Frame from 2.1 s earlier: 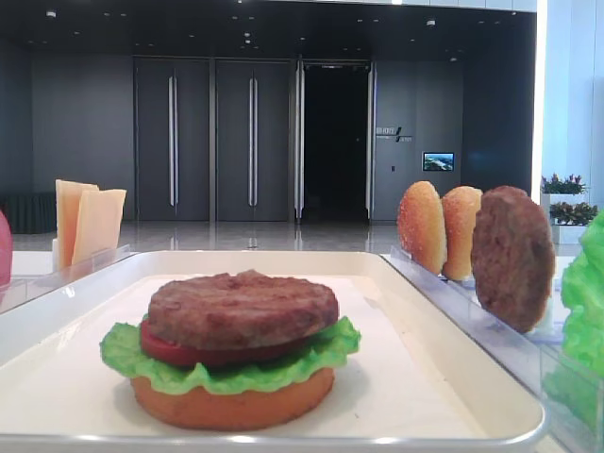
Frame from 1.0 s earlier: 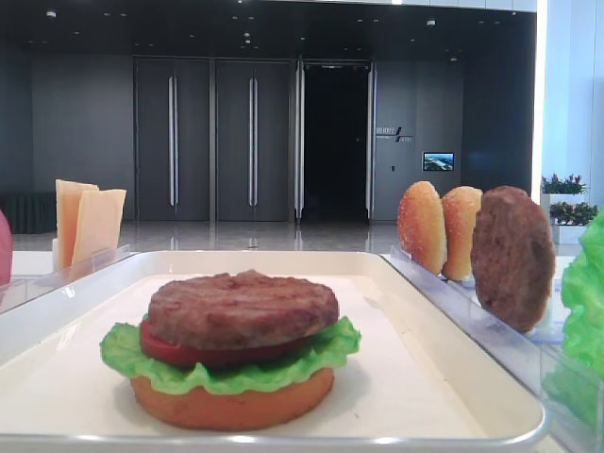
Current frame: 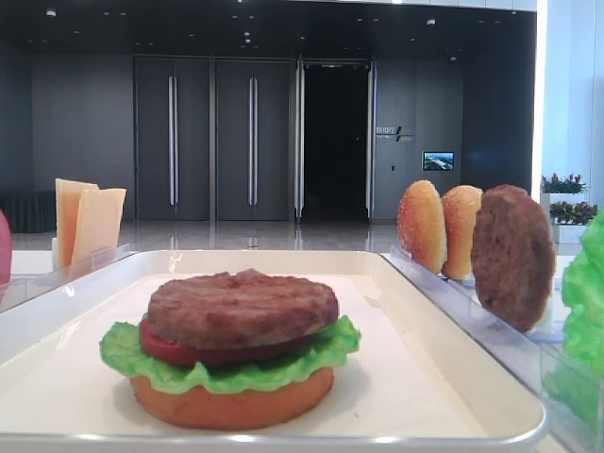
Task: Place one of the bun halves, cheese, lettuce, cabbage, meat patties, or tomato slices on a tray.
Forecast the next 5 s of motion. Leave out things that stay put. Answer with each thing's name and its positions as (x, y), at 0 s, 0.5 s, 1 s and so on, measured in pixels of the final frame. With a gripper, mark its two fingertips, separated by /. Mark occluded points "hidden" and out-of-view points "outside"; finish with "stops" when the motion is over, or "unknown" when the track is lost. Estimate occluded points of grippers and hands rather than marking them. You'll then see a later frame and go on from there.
black robot gripper: outside outside (0, 117)/(5, 118) (0, 118)/(14, 119) (48, 120)/(106, 122) (60, 122)/(130, 123) (61, 122)/(132, 123) (67, 123)/(138, 121) (79, 152)/(151, 150) (92, 187)/(165, 186) (94, 200)/(164, 200)

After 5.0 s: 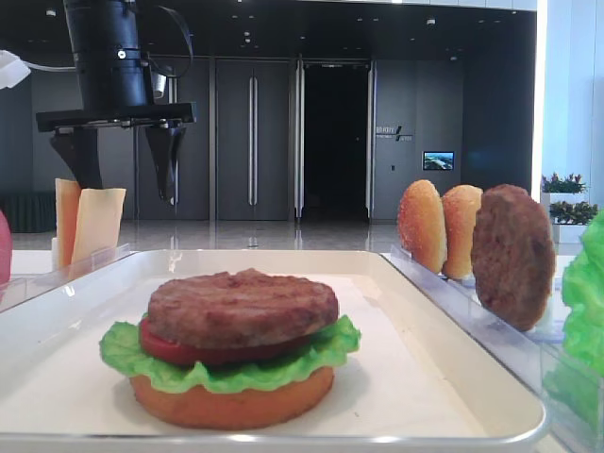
yellow cheese slice: (96, 237) (96, 237) (96, 238) (98, 238) (98, 236) (94, 189) (92, 124) (88, 86) (75, 73) hidden hidden
black robot gripper: (94, 200)/(164, 200) (86, 219)/(154, 219) (96, 219)/(138, 222) (108, 218)/(123, 223) (107, 217)/(117, 222) (100, 171)/(109, 176) (95, 106)/(103, 110) (90, 67)/(98, 71) (78, 54)/(87, 58) outside outside

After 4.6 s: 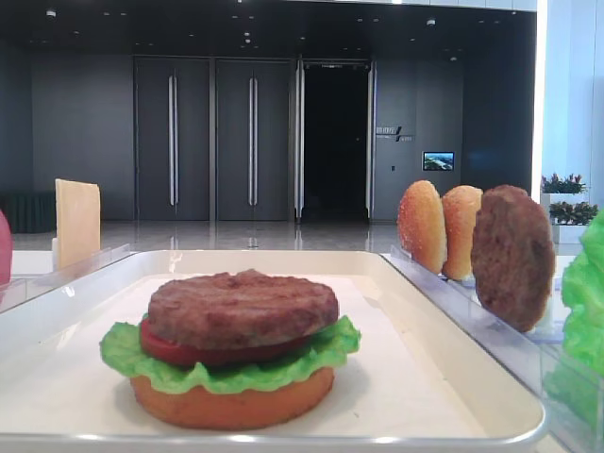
yellow cheese slice: hidden hidden (59, 53) (153, 14) (138, 82) (172, 114) (213, 143) (219, 164) (216, 169) (240, 190) (245, 214)
black robot gripper: outside outside outside outside (127, 62)/(142, 54) (159, 84)/(174, 72) (197, 116)/(213, 101) (204, 135)/(220, 122) (199, 144)/(216, 130) (222, 159)/(238, 146) (228, 183)/(243, 170)

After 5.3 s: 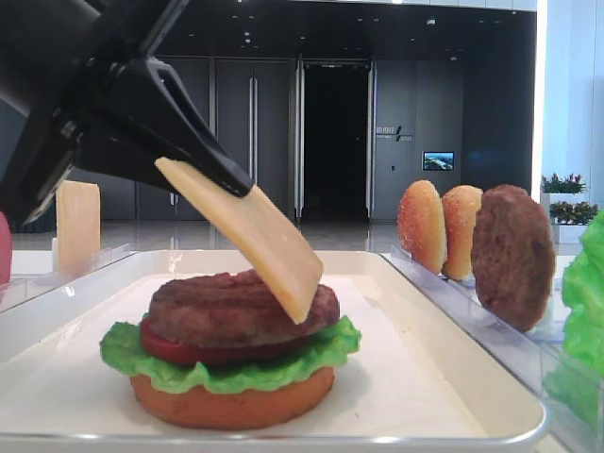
yellow cheese slice: (250, 236) (249, 236) (236, 243) (223, 256) (216, 271) (213, 283) stops
black robot gripper: (231, 204)/(247, 191) (230, 204)/(248, 190) (204, 209)/(253, 182) (178, 224)/(268, 163) (157, 250)/(258, 180) (127, 294)/(231, 215) (90, 328)/(195, 250) (78, 255)/(178, 180) (58, 92)/(154, 40) outside outside

